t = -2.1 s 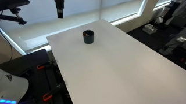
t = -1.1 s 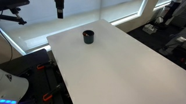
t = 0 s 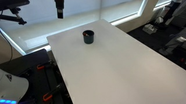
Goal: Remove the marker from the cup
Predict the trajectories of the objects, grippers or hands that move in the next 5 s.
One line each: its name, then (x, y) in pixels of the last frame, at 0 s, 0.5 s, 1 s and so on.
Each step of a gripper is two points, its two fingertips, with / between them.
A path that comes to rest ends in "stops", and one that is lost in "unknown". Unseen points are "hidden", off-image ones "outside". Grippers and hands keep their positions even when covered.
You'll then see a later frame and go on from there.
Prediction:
gripper: (61, 18)/(60, 12) (61, 18)/(60, 12) (64, 20)/(62, 14) (73, 21)/(71, 16) (79, 21)/(77, 17) (79, 21)/(78, 18) (82, 25)/(80, 22) (86, 25)/(85, 21) (87, 26)/(85, 22) (86, 29)/(84, 25) (86, 29)/(84, 26)

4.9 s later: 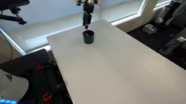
marker with red cap: (87, 36) (87, 36) (87, 36) (87, 36) (87, 36) (89, 36) (92, 35) (91, 36) stops
dark teal cup: (88, 37) (88, 37) (88, 37) (88, 37) (88, 37) (89, 37) (91, 38) stops
gripper: (86, 29)/(84, 26) (86, 31)/(83, 28) (85, 32)/(83, 29) (86, 34)/(84, 30) (86, 35)/(84, 32) (86, 36)/(84, 34) (85, 36)/(85, 35) (85, 35)/(85, 35) (86, 35)/(85, 34) (88, 33)/(86, 30) (89, 33)/(86, 30)

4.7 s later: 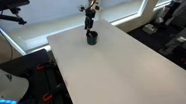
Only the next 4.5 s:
marker with red cap: (91, 36) (91, 36) (91, 36) (91, 37) (92, 35) (92, 29) (88, 26) (84, 23) (83, 29) (83, 35)
gripper: (88, 33)/(86, 30) (89, 34)/(87, 31) (89, 36)/(87, 34) (88, 35)/(88, 35) (89, 35)/(88, 34) (93, 20)/(93, 19) (92, 11)/(91, 10) (84, 15)/(83, 14) (82, 24)/(81, 23) (83, 33)/(82, 32)

